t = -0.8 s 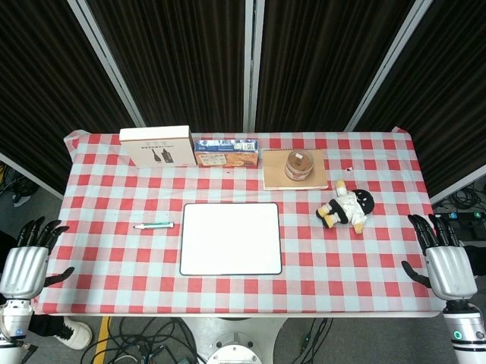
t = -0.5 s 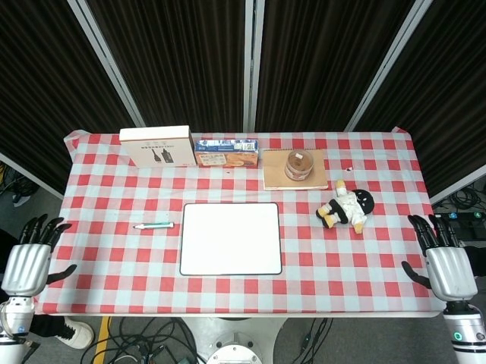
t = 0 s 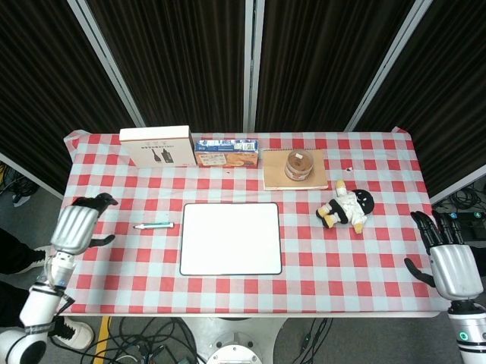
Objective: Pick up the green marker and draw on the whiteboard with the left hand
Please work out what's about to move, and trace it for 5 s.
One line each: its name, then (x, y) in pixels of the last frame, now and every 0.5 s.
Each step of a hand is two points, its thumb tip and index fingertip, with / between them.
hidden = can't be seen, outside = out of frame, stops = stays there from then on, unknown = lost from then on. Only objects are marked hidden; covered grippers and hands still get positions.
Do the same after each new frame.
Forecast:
green and white marker: (154, 225) (154, 225) (154, 225) (154, 225) (155, 223) (174, 223) (203, 223) (217, 222) (222, 228) (229, 241) (219, 232)
left robot hand: (114, 237)/(117, 203) (139, 236)/(144, 212) (159, 235)/(166, 220) (162, 232)/(167, 222) (164, 229)/(169, 221) (183, 227)/(186, 216) (212, 224)/(214, 213) (228, 223)/(229, 213) (232, 230)/(234, 220) (238, 243)/(241, 233) (228, 234)/(231, 224)
right robot hand: (406, 260)/(412, 213) (410, 260)/(417, 213) (413, 260)/(422, 213) (417, 260)/(426, 214) (415, 260)/(424, 213) (414, 261)/(423, 214) (412, 263)/(420, 215) (410, 264)/(418, 216) (410, 265)/(417, 217) (412, 265)/(420, 218) (413, 265)/(422, 218)

